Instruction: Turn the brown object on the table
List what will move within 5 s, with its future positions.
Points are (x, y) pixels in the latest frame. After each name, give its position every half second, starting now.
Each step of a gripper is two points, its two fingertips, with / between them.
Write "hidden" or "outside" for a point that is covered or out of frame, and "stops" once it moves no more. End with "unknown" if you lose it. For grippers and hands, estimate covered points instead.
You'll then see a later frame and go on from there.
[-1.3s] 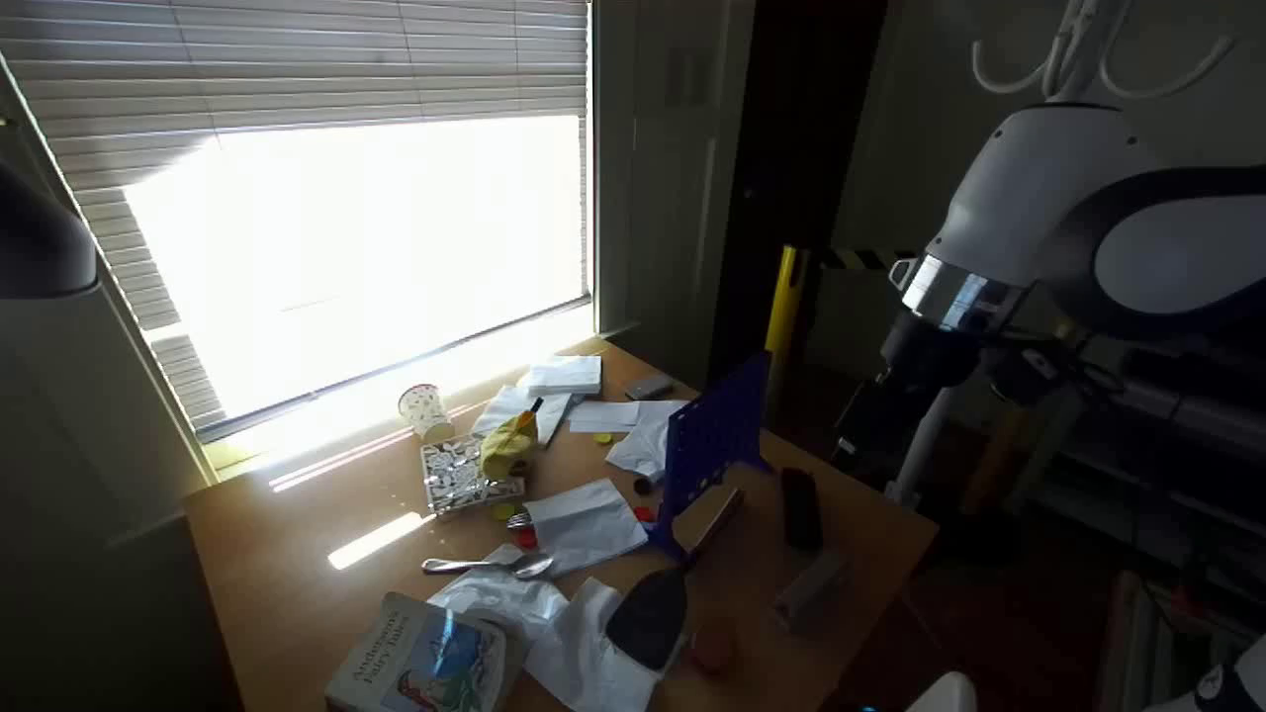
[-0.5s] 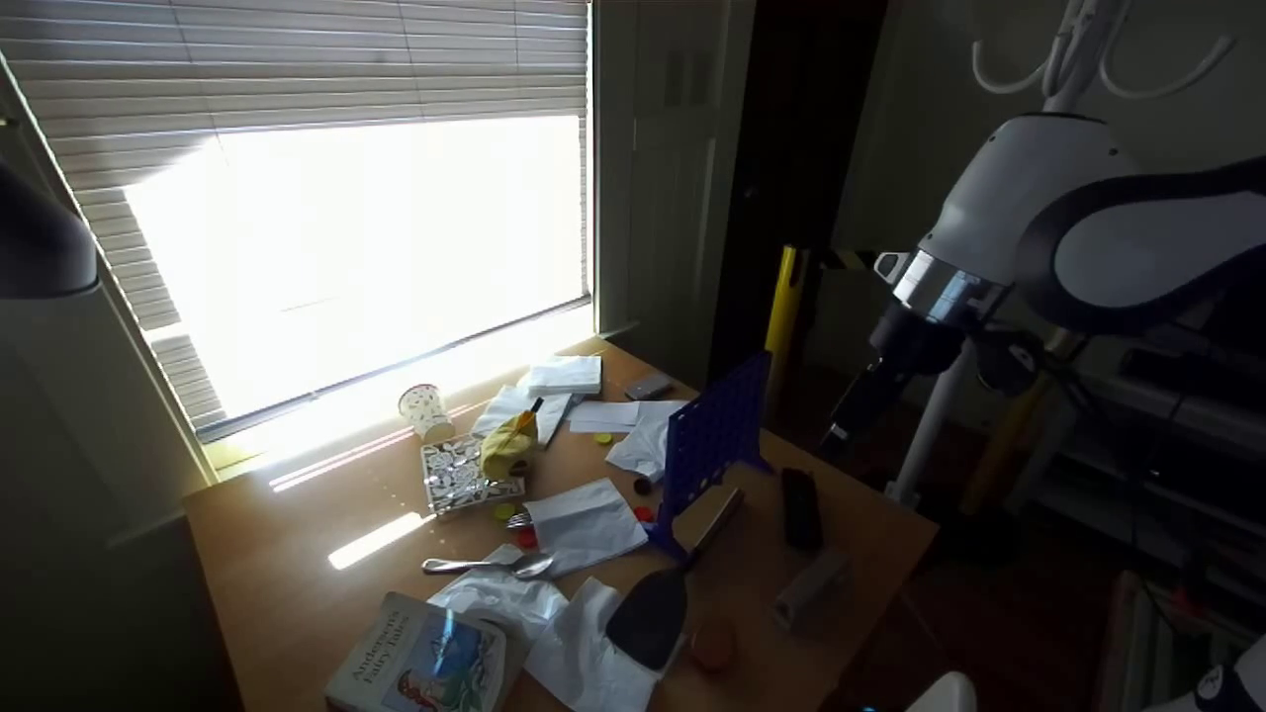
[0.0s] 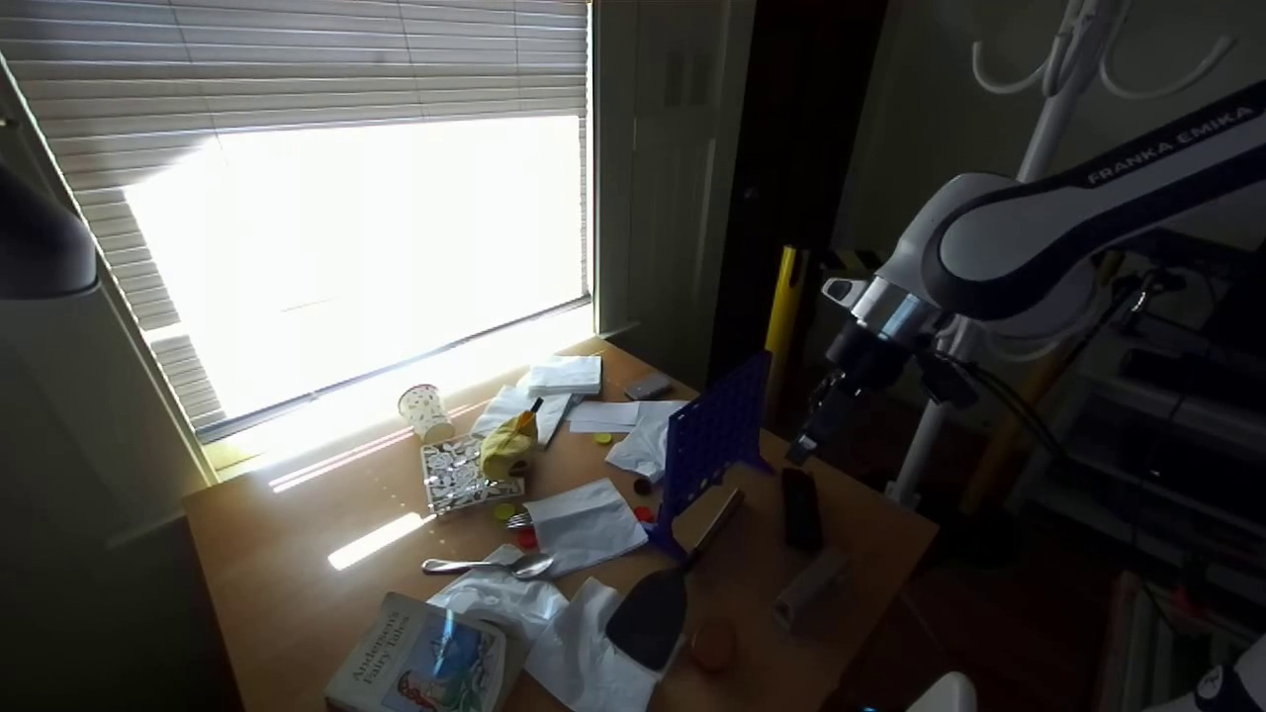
gripper: (796, 435)/(791, 457) (770, 460)/(773, 474) (773, 461)/(773, 469) (810, 506)/(812, 499) (791, 544)/(788, 538) (769, 556)/(767, 554) (743, 582)/(739, 582) (727, 608)/(724, 609) (719, 620)/(716, 622) (715, 625)/(712, 626) (721, 636)/(718, 636)

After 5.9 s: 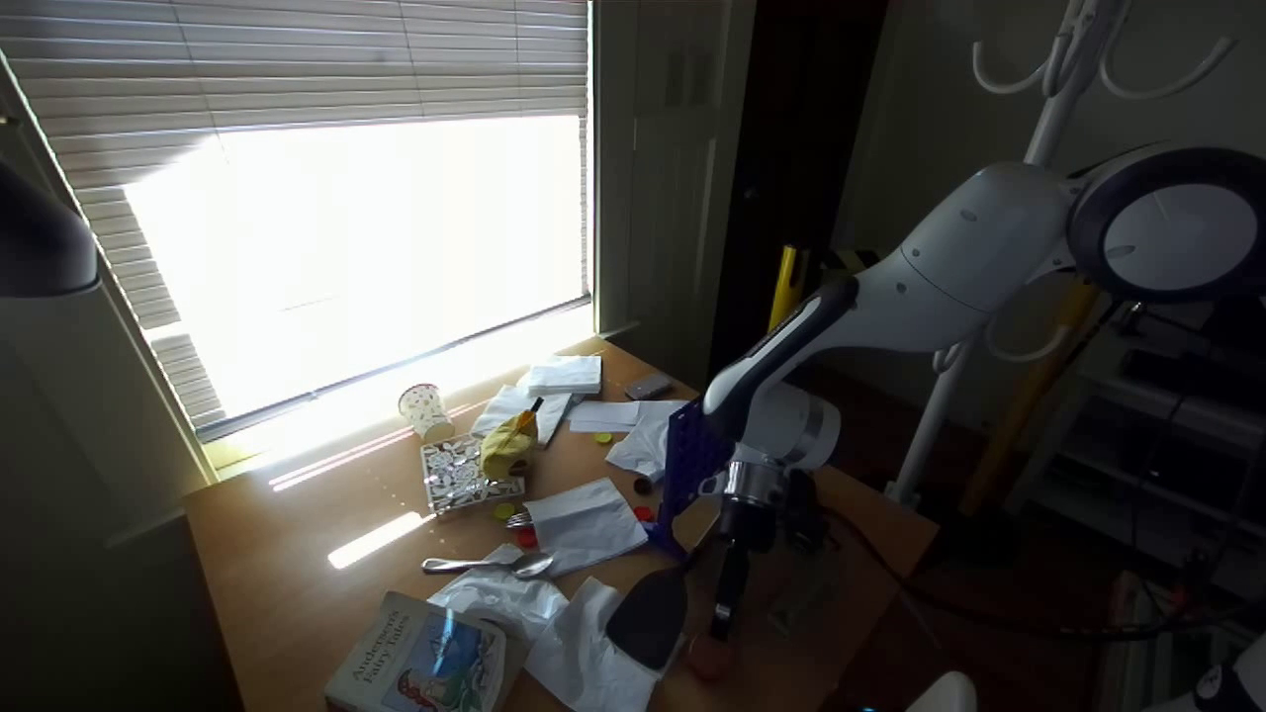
small round brown object: (708, 655) (708, 658) (706, 663) (704, 668) (702, 672) (703, 680) (704, 694) hidden hidden (760, 696) (772, 654)
grey oblong block: (805, 593) (803, 593) (803, 593) (803, 593) (803, 593) (802, 597) (798, 608) (795, 616) stops
gripper: (721, 641)/(719, 641) (722, 644)/(721, 643) (724, 644)/(725, 638) (722, 646)/(723, 639) (718, 651)/(719, 648) (718, 652)/(718, 650) (728, 697)/(728, 695) (728, 704)/(729, 707) outside (767, 672)/(764, 684) (781, 618)/(776, 631)

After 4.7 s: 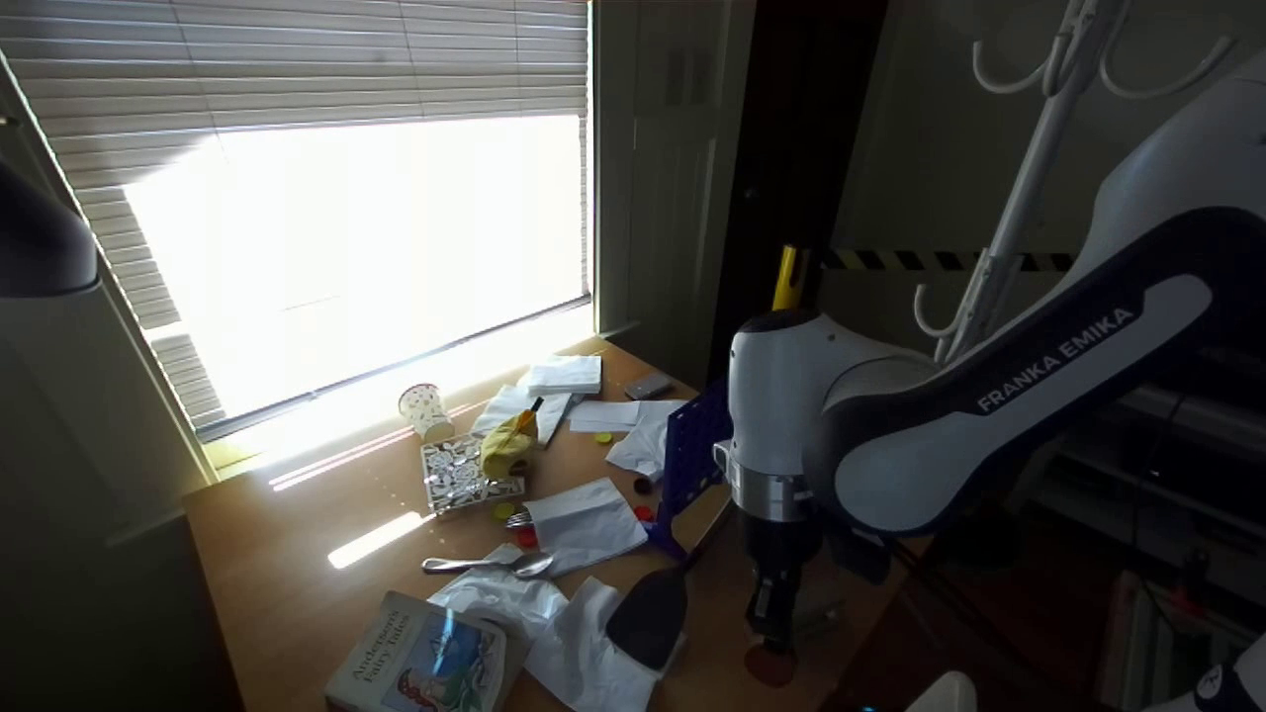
small round brown object: (769, 663) (778, 643) (843, 581) hidden hidden hidden hidden hidden hidden hidden hidden
gripper: (778, 635)/(773, 648) (782, 619)/(777, 632) (838, 557)/(834, 571) (871, 480)/(866, 494) (846, 454)/(842, 466) (794, 462)/(790, 474) (756, 503)/(751, 515) (748, 525)/(744, 538) (739, 537)/(735, 549) (736, 537)/(732, 551) (738, 539)/(726, 582)

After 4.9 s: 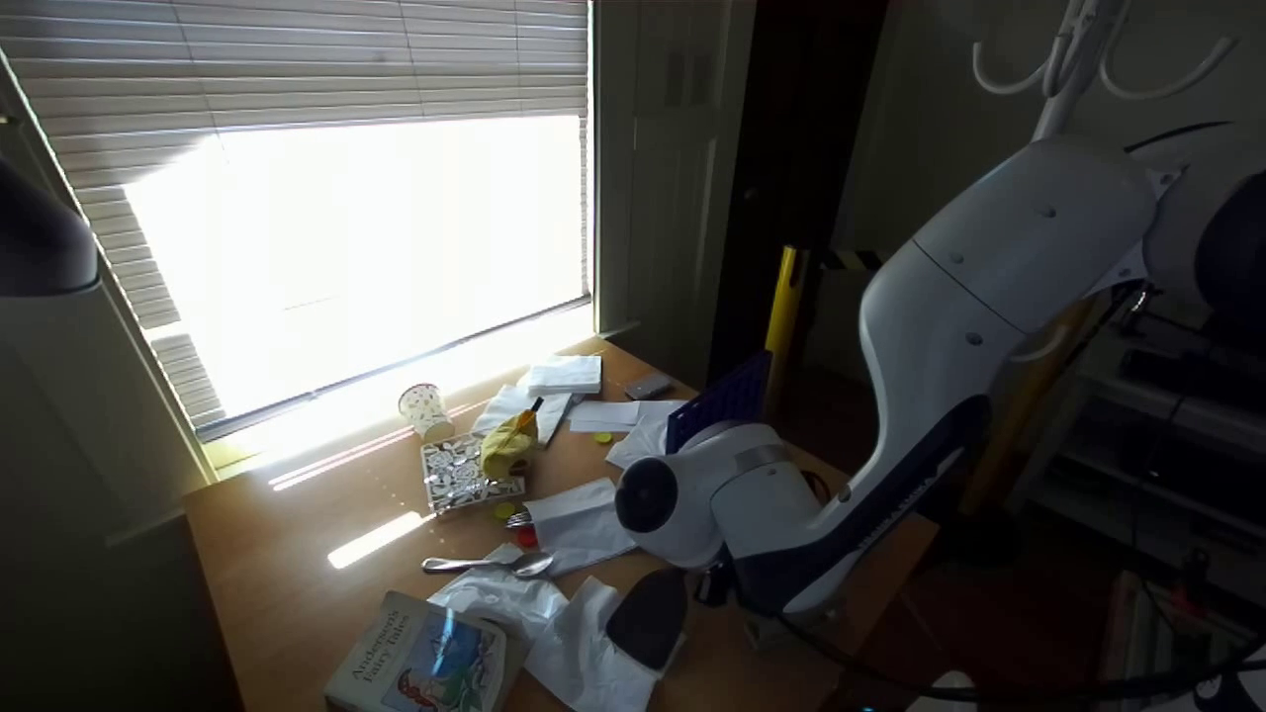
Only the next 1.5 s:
gripper: (738, 539)/(726, 580) (715, 525)/(699, 579) (704, 508)/(659, 570) (743, 492)/(685, 546)

